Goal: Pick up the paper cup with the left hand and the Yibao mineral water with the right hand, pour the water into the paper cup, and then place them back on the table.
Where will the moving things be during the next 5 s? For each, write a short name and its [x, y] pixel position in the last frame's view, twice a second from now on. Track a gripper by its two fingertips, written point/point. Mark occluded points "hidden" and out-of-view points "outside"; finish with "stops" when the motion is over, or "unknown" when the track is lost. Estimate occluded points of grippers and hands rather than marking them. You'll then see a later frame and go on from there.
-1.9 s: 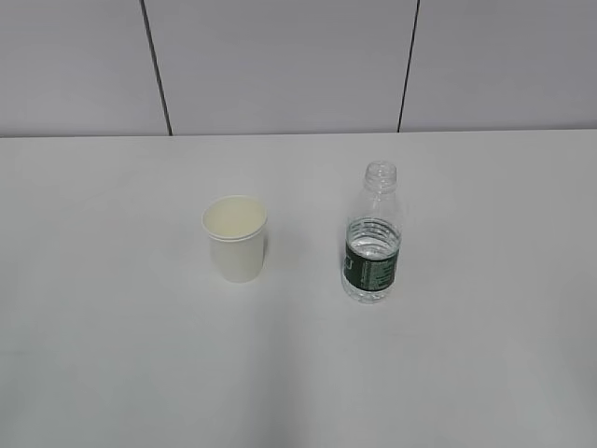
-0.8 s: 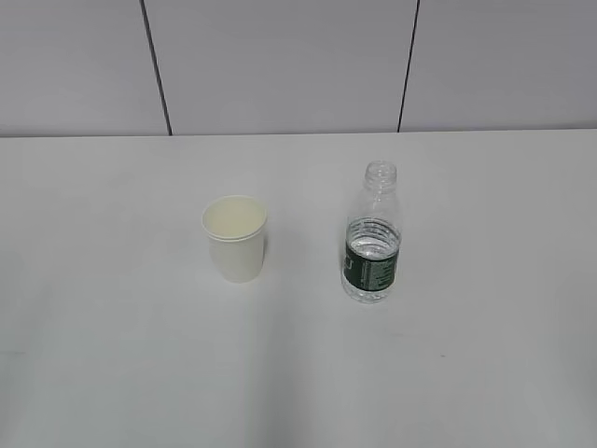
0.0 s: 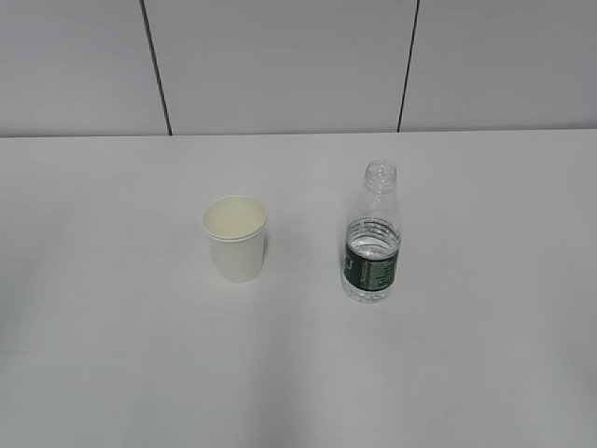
robot's left gripper: outside outside outside outside/[22, 178] [18, 198]/[72, 214] [73, 203]/[120, 222] [130, 246]/[166, 275] [142, 249]/[173, 281] [141, 236]/[170, 265] [155, 228]/[179, 258] [181, 223]/[199, 256]

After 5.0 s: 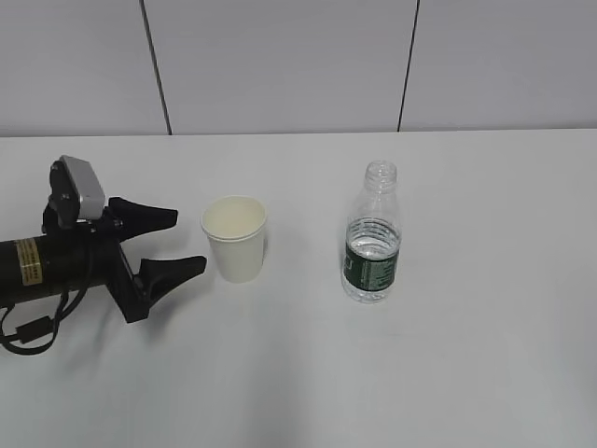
white paper cup: [236, 239] [236, 239] [236, 239] [236, 239] [237, 240] [238, 240] [238, 240] [238, 240] [235, 230] [231, 213] [226, 197]
robot's left gripper: [181, 223]/[199, 256] [187, 207]/[205, 238] [203, 220]/[219, 251] [223, 230]/[238, 261] [239, 225]/[255, 256] [238, 229]/[254, 259] [238, 227]/[253, 255] [239, 230]/[252, 254] [241, 230]/[253, 254] [240, 206]/[252, 229] [227, 187]/[242, 206]

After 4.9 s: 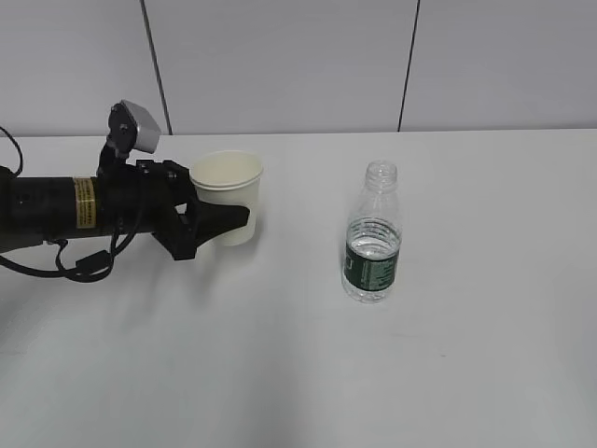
white paper cup: [228, 198] [218, 191] [218, 187] [219, 193] [221, 227] [222, 258] [220, 247] stops
robot's left gripper: [230, 190]/[244, 210] [213, 182]/[231, 200] [223, 178]/[237, 201] [224, 179]/[237, 203] [229, 211]/[237, 238] [227, 246]/[235, 279] [226, 236]/[236, 266] stops
robot's right gripper: outside outside outside outside outside outside outside outside [567, 218]/outside [487, 215]/[527, 187] [440, 287]/[467, 254]

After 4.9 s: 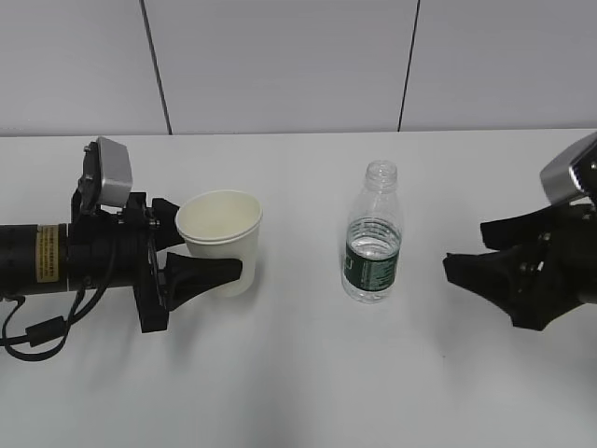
clear water bottle with green label: [372, 237] [372, 237] [372, 237] [372, 237] [367, 229] [362, 227] stops
robot's right gripper: [450, 272]/[480, 241] [423, 283]/[447, 254] [408, 277]/[429, 248] [387, 270]/[404, 243] [377, 260]/[393, 232] [367, 269]/[380, 241] [363, 273]/[379, 235] [358, 261]/[374, 225] [346, 259]/[361, 224] [340, 263]/[352, 231] [340, 260]/[350, 233]

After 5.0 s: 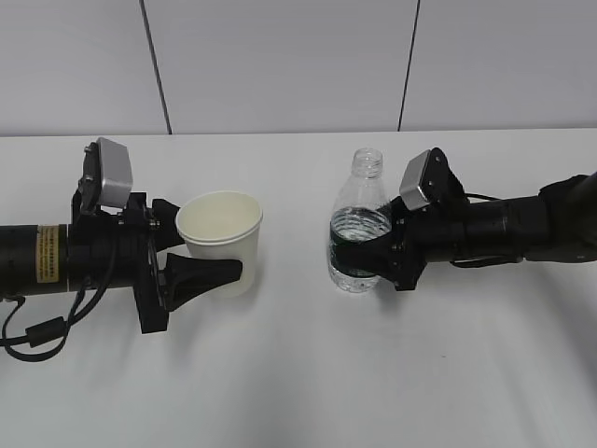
white paper cup: [220, 244] [221, 245] [230, 253] [278, 256] [309, 259] [309, 266] [309, 268] [312, 275] [320, 268] [330, 274] [330, 275]
clear water bottle with green label: [360, 226] [366, 212] [373, 194] [381, 186] [387, 185] [391, 187] [388, 191] [381, 195] [376, 197] stops
robot's left gripper: [227, 233]/[237, 262] [227, 233]/[237, 262] [235, 242]/[245, 273] [277, 252]/[286, 286] [311, 240]/[321, 275] [314, 261]/[325, 297] [312, 256]/[324, 289] [315, 264]/[326, 299] [322, 257]/[331, 293] [334, 264]/[343, 302] [331, 261]/[342, 297]
robot's right gripper: [340, 259]/[350, 233] [344, 256]/[353, 232] [356, 230]/[363, 201] [368, 219]/[372, 186] [374, 225]/[377, 191] [380, 224]/[381, 189] [384, 225]/[382, 187] [379, 225]/[375, 188] [378, 225]/[373, 187] [375, 225]/[367, 187] [376, 223]/[366, 186]

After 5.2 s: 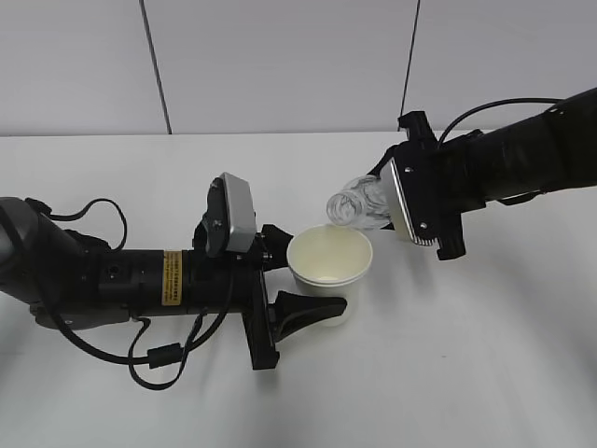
clear water bottle with green label: [375, 202] [379, 201] [371, 185] [369, 182] [364, 166] [361, 161] [358, 152] [359, 155] [358, 163] stops
robot's right gripper: [376, 223]/[365, 186] [381, 218]/[369, 182] [373, 206]/[366, 169] [369, 207]/[362, 169] [364, 191]/[364, 153] [355, 189]/[360, 152] [349, 186]/[360, 154] [350, 187]/[359, 153] [354, 189]/[355, 151] stops

